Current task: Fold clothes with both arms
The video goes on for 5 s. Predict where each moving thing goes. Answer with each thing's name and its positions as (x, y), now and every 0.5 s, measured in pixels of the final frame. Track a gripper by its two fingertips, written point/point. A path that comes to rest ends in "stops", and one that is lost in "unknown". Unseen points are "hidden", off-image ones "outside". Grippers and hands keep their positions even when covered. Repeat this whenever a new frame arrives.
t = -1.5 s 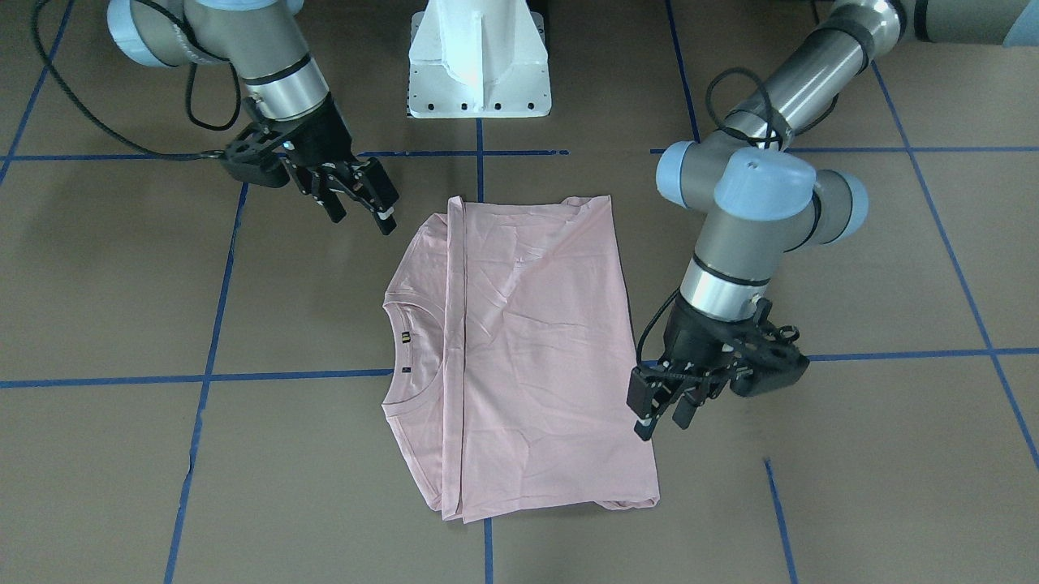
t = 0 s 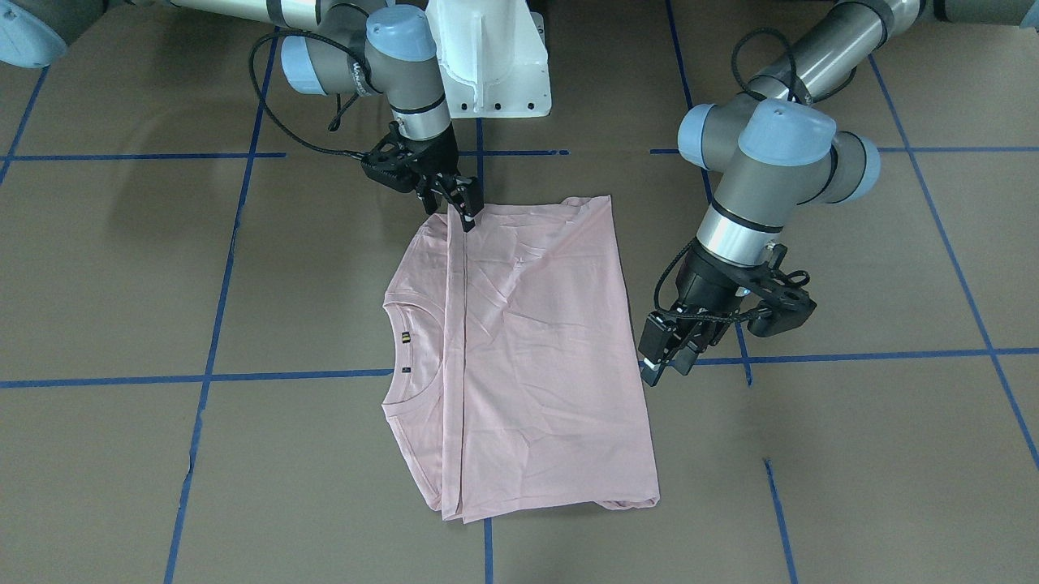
robot's left gripper: (678, 375)/(647, 384) (675, 374)/(645, 384) (675, 374)/(644, 383) (663, 356)/(634, 364) (620, 231)/(594, 236) (604, 193)/(580, 200) (609, 199)/(585, 208) (612, 201)/(588, 210) (609, 200)/(587, 208) (603, 196)/(586, 203) (592, 197)/(592, 197)
robot's right gripper: (470, 230)/(435, 214) (466, 230)/(434, 215) (458, 226)/(450, 223) (458, 220)/(457, 220) (452, 212)/(451, 211) (448, 202)/(448, 202) stops

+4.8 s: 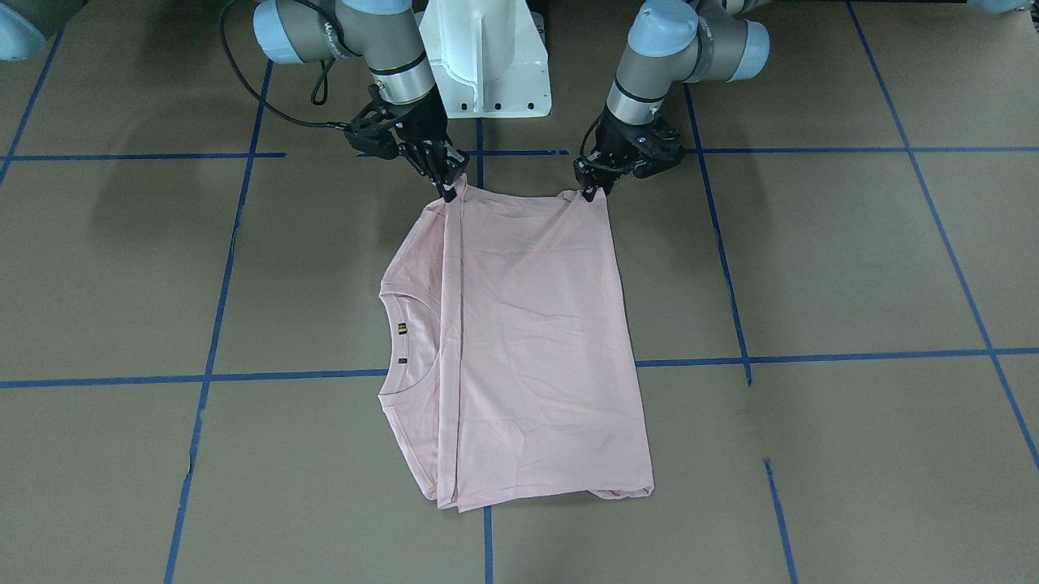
pink t-shirt: (518, 349) (513, 339) (508, 330) (503, 320) (504, 331) (504, 344) (506, 354) (509, 354) (511, 356) (508, 363) (507, 368)
robot's left gripper: (598, 196)/(588, 200) (592, 192)/(592, 193) (592, 185)/(591, 185) (584, 156)/(584, 156) (576, 146)/(575, 147) (596, 252)/(595, 253) (621, 320)/(620, 320) (626, 346)/(625, 347) (713, 455)/(695, 460) (810, 439)/(753, 443) outside/(1020, 385)
robot's right gripper: (451, 201)/(450, 201) (444, 200)/(443, 199) (428, 189)/(427, 189) (429, 176)/(428, 176) (423, 189)/(422, 188) (436, 301)/(435, 300) (445, 368)/(444, 367) (445, 393)/(444, 392) (400, 502)/(372, 479) (257, 538)/(203, 505) outside

